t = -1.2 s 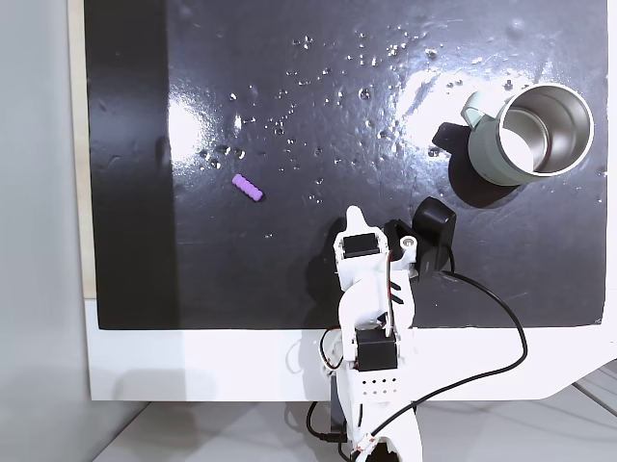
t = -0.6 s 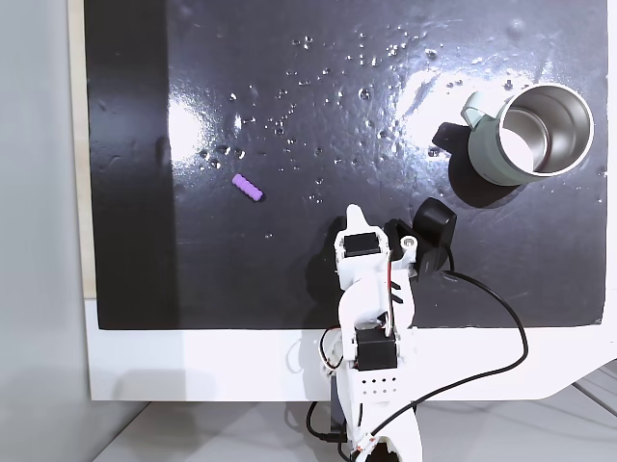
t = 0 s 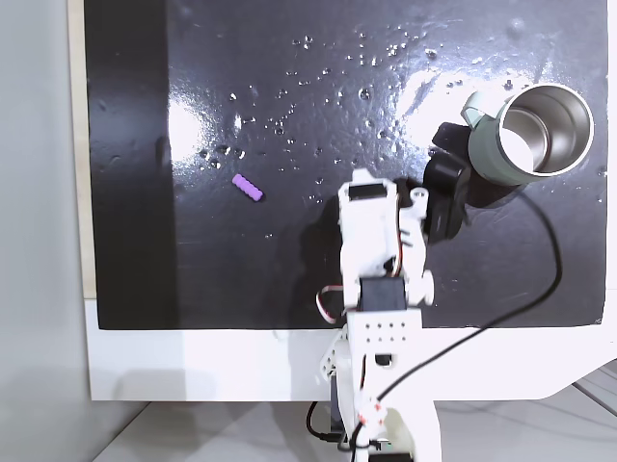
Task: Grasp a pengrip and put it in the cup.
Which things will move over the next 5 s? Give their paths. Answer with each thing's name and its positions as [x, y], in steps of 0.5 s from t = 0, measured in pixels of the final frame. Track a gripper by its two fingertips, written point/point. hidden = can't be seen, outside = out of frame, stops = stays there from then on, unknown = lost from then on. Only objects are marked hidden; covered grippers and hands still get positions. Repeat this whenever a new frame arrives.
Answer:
gripper: [361, 175]/[361, 175] [325, 138]/[325, 138] [280, 135]/[280, 135] [260, 151]/[234, 154] [247, 166]/[210, 189] [259, 183]/[229, 207] [255, 176]/[230, 196] [255, 185]/[244, 194] [257, 183]/[256, 184] [325, 147]/[323, 147] [472, 131]/[470, 131]

